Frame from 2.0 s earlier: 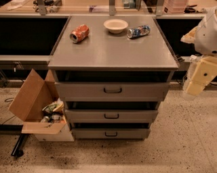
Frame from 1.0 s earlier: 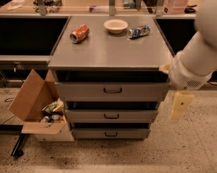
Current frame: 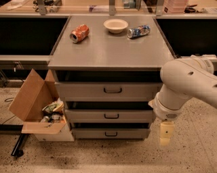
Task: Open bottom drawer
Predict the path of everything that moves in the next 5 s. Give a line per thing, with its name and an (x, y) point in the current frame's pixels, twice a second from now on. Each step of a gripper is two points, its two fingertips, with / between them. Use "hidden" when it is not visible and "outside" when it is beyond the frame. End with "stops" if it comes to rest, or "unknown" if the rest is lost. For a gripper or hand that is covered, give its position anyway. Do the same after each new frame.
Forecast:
robot gripper with yellow fingers: (149, 103)/(164, 147) (145, 109)/(160, 150) (142, 120)/(156, 158) (140, 130)/(153, 164) (138, 135)/(151, 168) (135, 135)/(148, 166) (131, 134)/(144, 164) (130, 132)/(142, 160) (129, 131)/(140, 158) (129, 128)/(138, 155) (130, 125)/(137, 151)

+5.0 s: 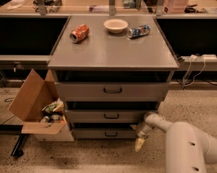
grey drawer with black handle: (111, 128) (111, 128) (111, 129) (111, 132) (111, 138) (111, 138) (111, 138) (111, 137) (111, 138) (111, 139) (111, 141)
robot gripper with yellow fingers: (130, 125)/(137, 151) (132, 126)/(133, 152) (132, 127)/(131, 151) (131, 132)/(130, 147) (131, 140)/(131, 149) (131, 140)/(131, 149) (131, 140)/(131, 149) (130, 134)/(131, 151) (131, 132)/(133, 159) (130, 139)/(133, 159) (130, 146)/(133, 160)

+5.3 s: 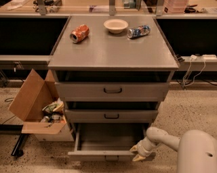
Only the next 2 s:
robot gripper with yellow fingers: (130, 151)/(133, 160) (131, 153)/(133, 162) (131, 156)/(133, 163) (131, 154)/(135, 164) (131, 150)/(139, 169)

